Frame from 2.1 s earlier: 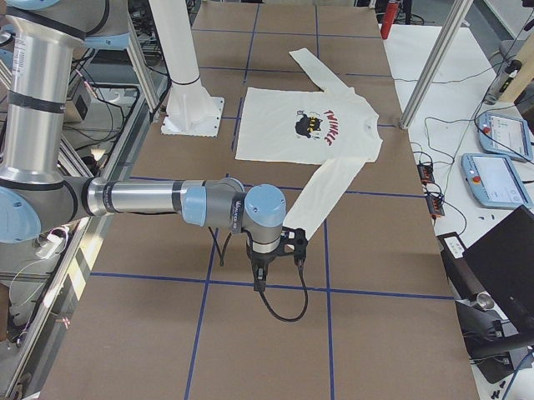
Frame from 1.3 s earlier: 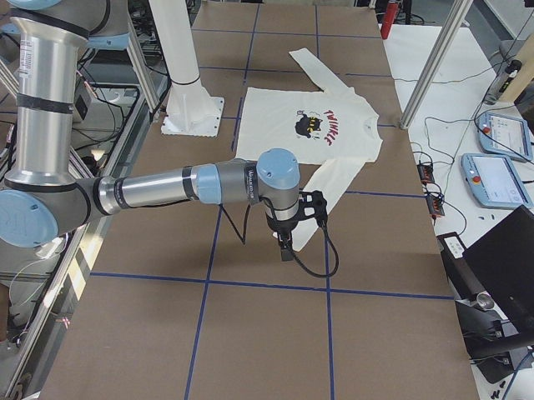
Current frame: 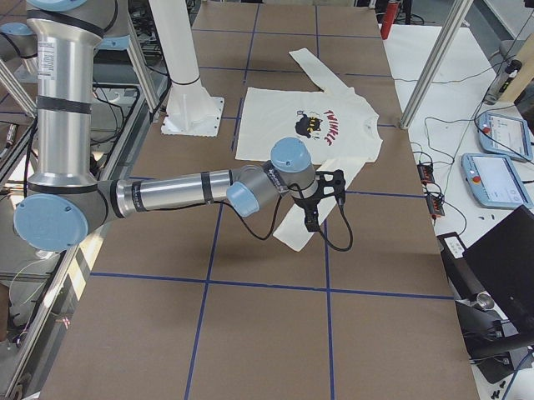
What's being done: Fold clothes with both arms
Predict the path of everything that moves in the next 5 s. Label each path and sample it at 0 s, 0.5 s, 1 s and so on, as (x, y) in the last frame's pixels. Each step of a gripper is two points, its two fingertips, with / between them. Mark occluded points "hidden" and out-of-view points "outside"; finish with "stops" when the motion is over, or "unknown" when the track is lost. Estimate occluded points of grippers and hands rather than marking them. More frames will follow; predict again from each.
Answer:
white long-sleeved printed shirt: (312, 135) (312, 135) (312, 135) (312, 135) (312, 134) (312, 134) (312, 131) (311, 127) (311, 124) stops
robot's right gripper: (316, 202)/(316, 227) (313, 226)/(311, 244) (304, 236)/(303, 252) (301, 241)/(300, 254) (300, 247)/(300, 247) (304, 231)/(304, 231) (318, 181)/(318, 181) (343, 117)/(343, 117) (357, 93)/(357, 94) (344, 80)/(344, 81) (340, 69)/(340, 69)

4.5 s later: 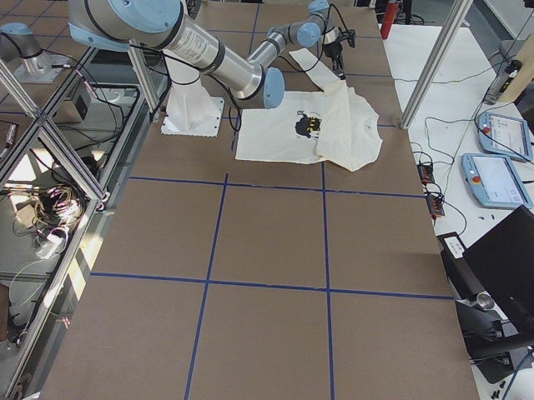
robot's left gripper: outside outside outside outside outside (313, 9)/(305, 15) (302, 31)/(293, 38) (295, 43)/(286, 51) (294, 48)/(288, 53) stops
robot's right gripper: (344, 81)/(344, 81) (340, 69)/(340, 69) (341, 63)/(340, 66) (351, 61)/(348, 72) (361, 81)/(360, 95) (357, 119)/(361, 136) (339, 151)/(346, 170) (336, 154)/(342, 174) stops

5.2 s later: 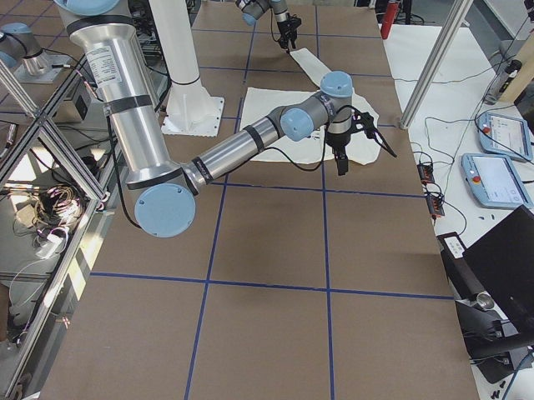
robot's left gripper: (294, 50)/(289, 55) (294, 52)/(290, 56) (293, 54)/(293, 54) (297, 55)/(297, 55) (298, 51)/(293, 56) (298, 49)/(290, 56) (297, 50)/(291, 56) (296, 52)/(292, 56) (295, 54)/(295, 54) (308, 50)/(308, 50) (333, 47)/(333, 47)
robot's right gripper: (336, 154)/(341, 174) (336, 154)/(341, 174) (335, 153)/(341, 173) (335, 155)/(340, 175) (334, 155)/(340, 175) (334, 155)/(340, 175) (334, 156)/(340, 176) (334, 156)/(340, 176) (333, 158)/(339, 178) (331, 166)/(335, 187) (326, 195)/(333, 216)

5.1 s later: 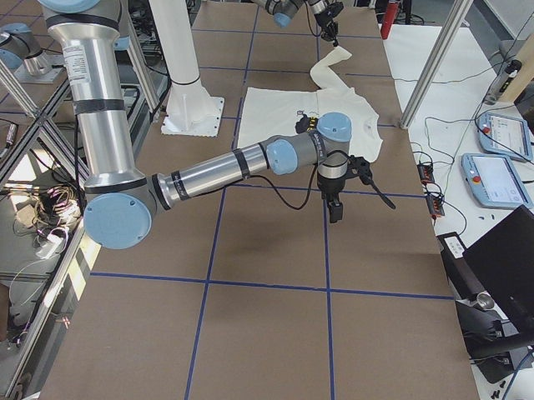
robot's left gripper: (336, 48)/(336, 48) (357, 61)/(357, 61) (347, 95)/(347, 95) (329, 117)/(328, 117) (330, 113)/(323, 120) (337, 91)/(328, 100) (343, 58)/(333, 67) (339, 44)/(328, 52) (335, 43)/(326, 51) stops
robot's right gripper: (325, 199)/(333, 221) (320, 213)/(328, 236) (320, 215)/(328, 238) (322, 214)/(329, 237) (324, 211)/(332, 234) (337, 178)/(342, 200) (335, 142)/(337, 158) (324, 123)/(326, 134) (315, 121)/(317, 129) (316, 130)/(320, 135) (315, 135)/(318, 137)

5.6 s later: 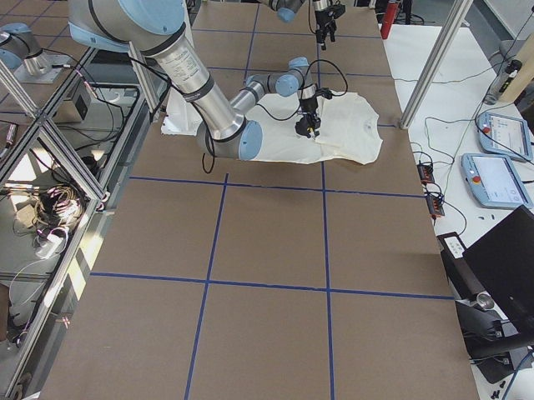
robot's right gripper: (317, 136)/(318, 136) (318, 135)/(318, 135) (317, 134)/(321, 137) (319, 134)/(322, 136) (321, 136)/(321, 136) (322, 137)/(322, 137) (320, 148)/(320, 148) (316, 151)/(319, 153) (319, 141)/(326, 149) (324, 140)/(330, 149) (328, 144)/(333, 153)

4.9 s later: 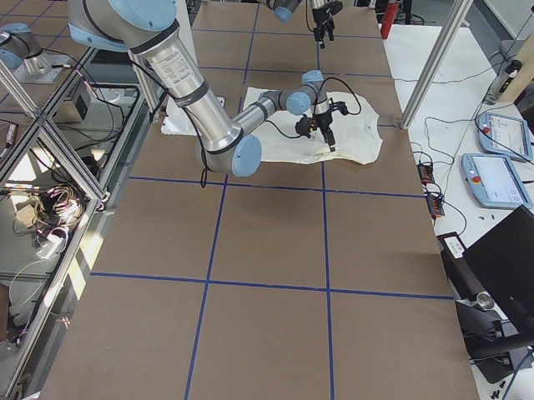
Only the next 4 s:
robot's left gripper: (332, 43)/(323, 50) (332, 42)/(324, 50) (332, 42)/(324, 50) (329, 43)/(321, 50) (303, 51)/(299, 57) (270, 68)/(269, 72) (255, 85)/(256, 88) stops
robot's right gripper: (328, 143)/(333, 152) (331, 149)/(337, 157) (337, 154)/(345, 161) (331, 136)/(335, 148) (298, 126)/(295, 143) (265, 125)/(258, 143) (259, 123)/(252, 141) stops

